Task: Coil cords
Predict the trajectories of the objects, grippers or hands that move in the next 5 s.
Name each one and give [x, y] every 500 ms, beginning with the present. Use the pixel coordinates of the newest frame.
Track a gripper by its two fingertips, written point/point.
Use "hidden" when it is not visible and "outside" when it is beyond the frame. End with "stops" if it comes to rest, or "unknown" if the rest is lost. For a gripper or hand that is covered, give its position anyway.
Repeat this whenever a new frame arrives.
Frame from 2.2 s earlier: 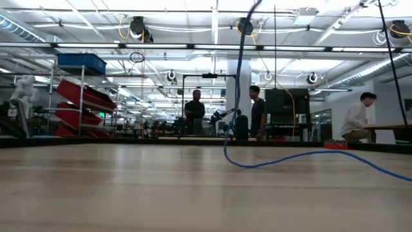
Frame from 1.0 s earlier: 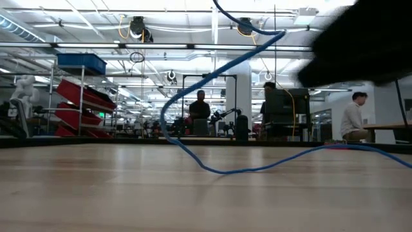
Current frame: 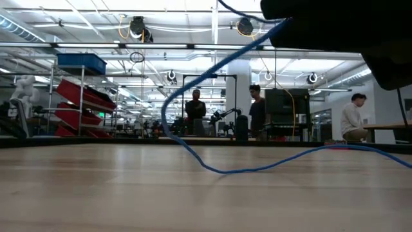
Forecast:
blue cord: [192, 145] [244, 136] [295, 150] [318, 162] [234, 102] [150, 43] [111, 45] [134, 119] [114, 105] [71, 92] [91, 115]

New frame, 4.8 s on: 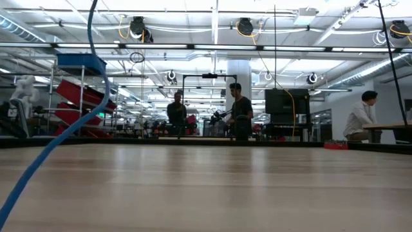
blue cord: [91, 115] [91, 115] [149, 160] [164, 165] [100, 132] [62, 135] [97, 143] [149, 110] [130, 103] [134, 105] [167, 120]
black robot gripper: outside outside outside outside outside outside [187, 8]/[191, 23] [156, 72]/[165, 84] [136, 57]/[147, 72] [130, 68]/[136, 77] [144, 59]/[146, 64]

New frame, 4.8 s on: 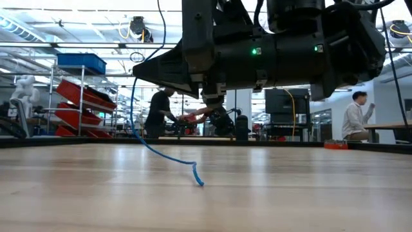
blue cord: [132, 103] [219, 145] hidden hidden hidden hidden hidden hidden hidden hidden hidden
black robot gripper: [133, 70]/[135, 73] [161, 42]/[164, 49] outside outside outside outside outside outside outside outside outside

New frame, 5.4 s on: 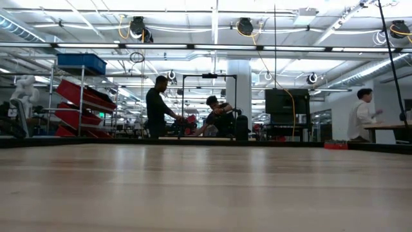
blue cord: hidden hidden hidden hidden hidden [170, 148] [186, 151] [198, 158] [207, 164] stops
black robot gripper: outside outside outside outside outside outside outside outside [194, 9]/[197, 14] [195, 7]/[197, 14] [199, 25]/[203, 46]

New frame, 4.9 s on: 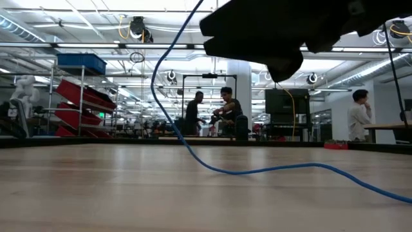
blue cord: [206, 164] [203, 165] [199, 165] [194, 166] [198, 153] [270, 68] [328, 85] [348, 57] [301, 43] [264, 49] [230, 44]
black robot gripper: [201, 26]/[205, 48] [191, 18]/[195, 37] [182, 9]/[185, 27] [174, 5]/[177, 20] [175, 18]/[178, 28] outside outside outside outside outside outside

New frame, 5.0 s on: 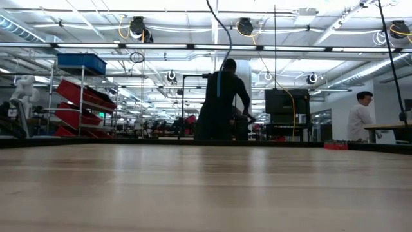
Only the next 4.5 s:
blue cord: [230, 44] [227, 38] [239, 30] [183, 27] [158, 23] [146, 5] [153, 21] [154, 22] [156, 23] [179, 29]

